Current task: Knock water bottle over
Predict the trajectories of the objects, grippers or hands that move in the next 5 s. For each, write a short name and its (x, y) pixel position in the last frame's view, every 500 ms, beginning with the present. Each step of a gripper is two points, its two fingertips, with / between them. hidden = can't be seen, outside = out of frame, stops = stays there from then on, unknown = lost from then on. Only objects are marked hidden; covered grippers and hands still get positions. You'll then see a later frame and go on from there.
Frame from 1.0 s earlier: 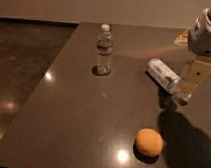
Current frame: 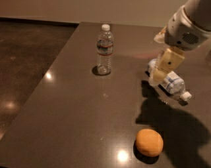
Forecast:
clear water bottle with red-striped label: (105, 51) (105, 51) (105, 51) (105, 51) (104, 50) (105, 50) (108, 51) (111, 54) (116, 60) (113, 66) (109, 73)
robot gripper: (152, 84)/(155, 40) (132, 77)/(136, 39) (112, 69)/(117, 38) (96, 63)/(102, 37) (95, 57)/(100, 40) (98, 53)/(101, 44) (101, 54)/(104, 46) (104, 58)/(107, 49) (109, 65)/(111, 57) (108, 73)/(109, 65) (105, 80)/(106, 72)

